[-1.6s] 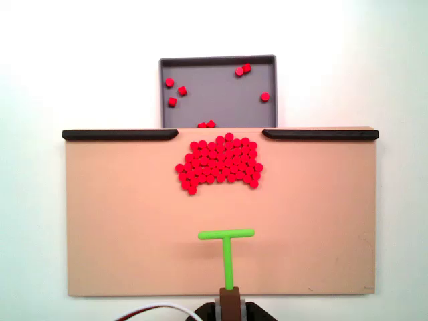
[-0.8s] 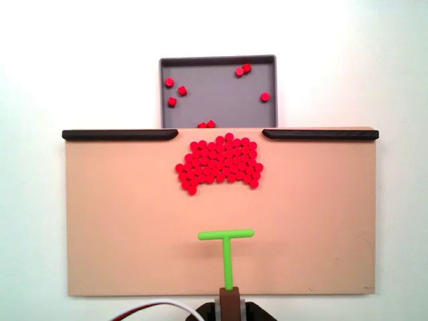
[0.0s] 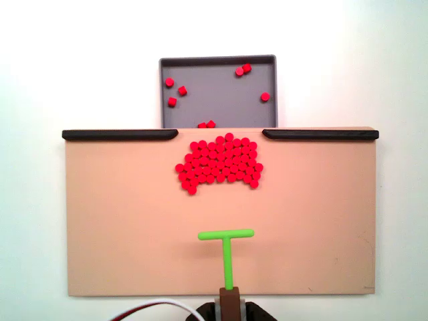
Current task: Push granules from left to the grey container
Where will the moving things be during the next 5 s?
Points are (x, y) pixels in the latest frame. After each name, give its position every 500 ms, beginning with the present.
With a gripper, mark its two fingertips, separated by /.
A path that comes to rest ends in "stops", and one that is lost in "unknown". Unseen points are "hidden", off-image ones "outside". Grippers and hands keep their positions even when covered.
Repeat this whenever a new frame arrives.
green T-shaped pusher: (227, 266) (224, 267) (221, 267) (217, 267) (201, 269) (181, 276) (167, 279) (151, 270) (143, 251) (134, 233) (127, 215)
robot gripper: (217, 300)/(243, 300) (214, 301)/(239, 300) (210, 301)/(236, 300) (207, 301)/(231, 300) (182, 300)/(207, 305) (153, 302)/(177, 314) (135, 301)/(157, 317) (117, 285)/(135, 305) (107, 262)/(122, 283) (97, 239)/(109, 261) (90, 217)/(98, 241)

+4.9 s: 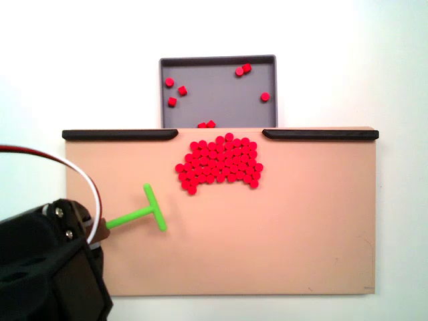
green T-shaped pusher: (127, 218) (128, 205) (129, 192) (131, 183) (132, 182) (132, 179) (133, 176) (135, 177) (137, 176) (142, 173) (146, 172)
robot gripper: (90, 220)/(98, 244) (91, 203)/(98, 227) (93, 186)/(97, 210) (95, 174)/(98, 198) (97, 172)/(99, 196) (98, 169)/(100, 193) (100, 166)/(102, 189) (102, 167)/(104, 190) (105, 165)/(106, 188) (110, 163)/(111, 185) (116, 161)/(117, 184)

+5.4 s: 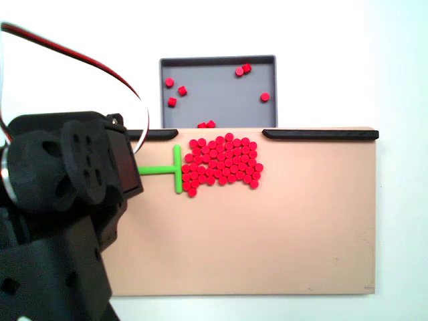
pile of red granules: (221, 162) (222, 162) (224, 162) (224, 162) (225, 162) (226, 163) (228, 163) (229, 164) (230, 164) stops
green T-shaped pusher: (152, 171) (156, 169) (159, 167) (162, 165) (165, 164) (168, 161) (171, 158) (174, 156) (177, 154) (182, 152) (184, 154)
robot gripper: (121, 160)/(122, 183) (125, 160)/(127, 183) (128, 159)/(131, 182) (131, 158)/(135, 181) (134, 157)/(138, 180) (137, 155)/(142, 178) (140, 154)/(146, 176) (144, 153)/(150, 175) (147, 152)/(154, 173) (151, 151)/(159, 172) (154, 152)/(161, 174)

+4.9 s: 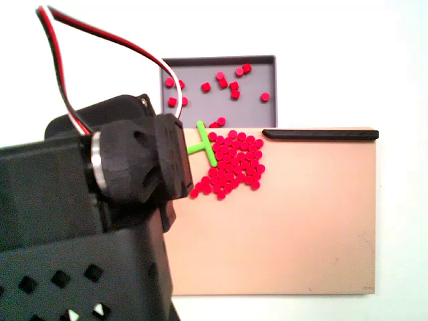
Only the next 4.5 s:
green T-shaped pusher: (184, 152) (185, 162) (163, 166) (155, 206) (161, 252) (216, 307) (219, 297) (222, 290) (231, 290) (226, 290)
robot gripper: (154, 150)/(161, 172) (154, 159)/(160, 181) (124, 161)/(132, 188) (114, 212)/(127, 238) (123, 266)/(143, 287) (192, 320)/(224, 320) (200, 320)/(232, 320) (205, 320)/(235, 320) (214, 320)/(244, 320) (211, 320)/(241, 320)

